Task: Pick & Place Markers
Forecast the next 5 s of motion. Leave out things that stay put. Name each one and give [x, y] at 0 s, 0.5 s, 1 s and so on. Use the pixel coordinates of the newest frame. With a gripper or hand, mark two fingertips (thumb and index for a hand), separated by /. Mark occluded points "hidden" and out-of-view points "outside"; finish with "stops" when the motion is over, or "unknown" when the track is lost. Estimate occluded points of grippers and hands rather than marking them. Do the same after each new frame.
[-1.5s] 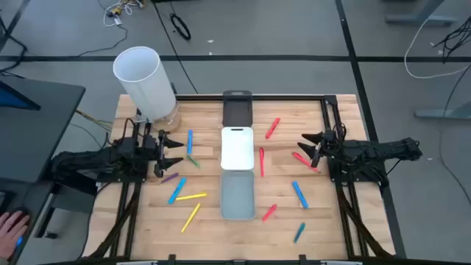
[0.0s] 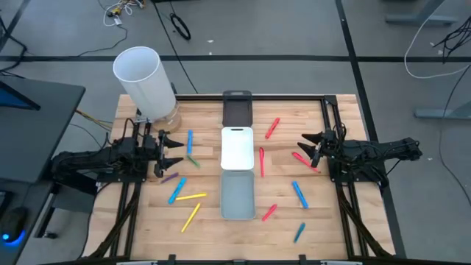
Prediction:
robot's right gripper: [298, 143]/[302, 135] [298, 143]/[302, 135] [298, 143]/[302, 135] [298, 143]/[302, 135] [298, 142]/[302, 134] [305, 135]/[308, 126] [321, 110]/[326, 100] [310, 100]/[319, 90] [306, 95]/[318, 87] [302, 103]/[313, 96] [299, 105]/[310, 99]

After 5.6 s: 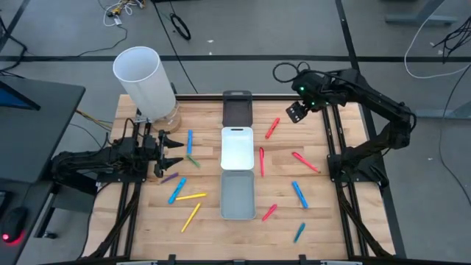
robot's right gripper: [295, 110]/[306, 103] [296, 125]/[306, 117] [303, 144]/[311, 136] [302, 152]/[310, 144] [303, 160]/[310, 152] [305, 164]/[313, 157] [300, 167]/[306, 159] [302, 169]/[308, 161] [303, 167]/[306, 162] stops

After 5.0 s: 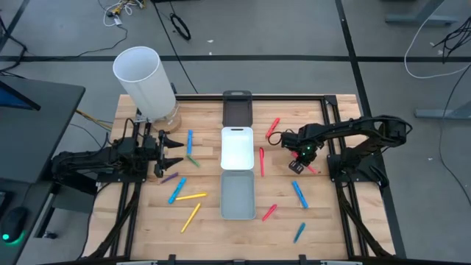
pink marker: [304, 163] [307, 156] [309, 149] [308, 143] [304, 138] [288, 127] [262, 114] [251, 106] [244, 101] [243, 104] [243, 106]
robot's right gripper: [303, 163]/[304, 163] [307, 161]/[308, 161] [310, 152]/[311, 152] [308, 144]/[309, 143] [306, 141]/[306, 141] [287, 130]/[287, 130] [258, 117]/[258, 117] [248, 103]/[249, 104] [244, 103]/[244, 103] [242, 107]/[242, 107] [243, 113]/[244, 113]

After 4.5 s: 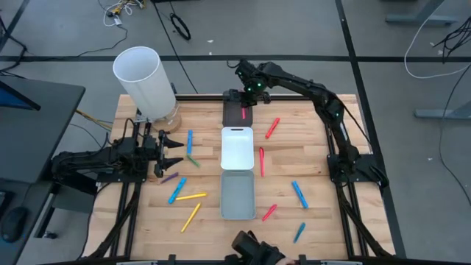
pink marker: [243, 104] [243, 106] [243, 108] [243, 111] [242, 114] stops
hand on the right: [278, 264]/[292, 261] [271, 264]/[289, 258] [264, 264]/[285, 256] [260, 264]/[283, 255] [260, 264]/[283, 255] [261, 264]/[282, 254] [262, 264]/[280, 252] outside outside outside outside
robot's right gripper: [242, 107]/[242, 107] [243, 113]/[244, 113] [242, 112]/[244, 112] [242, 111]/[245, 111] [241, 111]/[246, 111] [238, 111]/[243, 111] [237, 104]/[242, 103] [250, 100]/[255, 99] [259, 94]/[264, 91] [267, 98]/[271, 95] [270, 115]/[275, 114]

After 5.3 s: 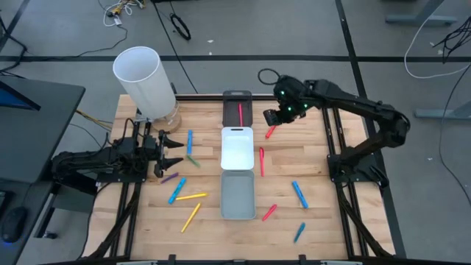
robot's right gripper: [269, 124]/[274, 123] [272, 141]/[277, 140] [268, 156]/[274, 155] [267, 163]/[273, 162] [265, 161]/[271, 160] [264, 159]/[270, 158] [262, 159]/[267, 158] [256, 161]/[262, 161] [257, 165]/[263, 164] [258, 168]/[263, 167] [258, 171]/[264, 170]

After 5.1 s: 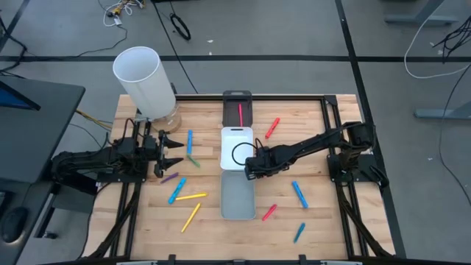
pink marker: [262, 162] [262, 162] [262, 162] [263, 161] [268, 158] [280, 151] [293, 145] [286, 130] [268, 109] [255, 95] [247, 93]
robot's right gripper: [258, 172]/[264, 171] [259, 173]/[265, 171] [262, 173]/[264, 172] [263, 171]/[264, 171] [269, 168]/[269, 168] [281, 163]/[281, 163] [292, 157]/[293, 157] [284, 141]/[284, 141] [270, 117]/[270, 117] [256, 103]/[256, 103] [246, 103]/[246, 103]

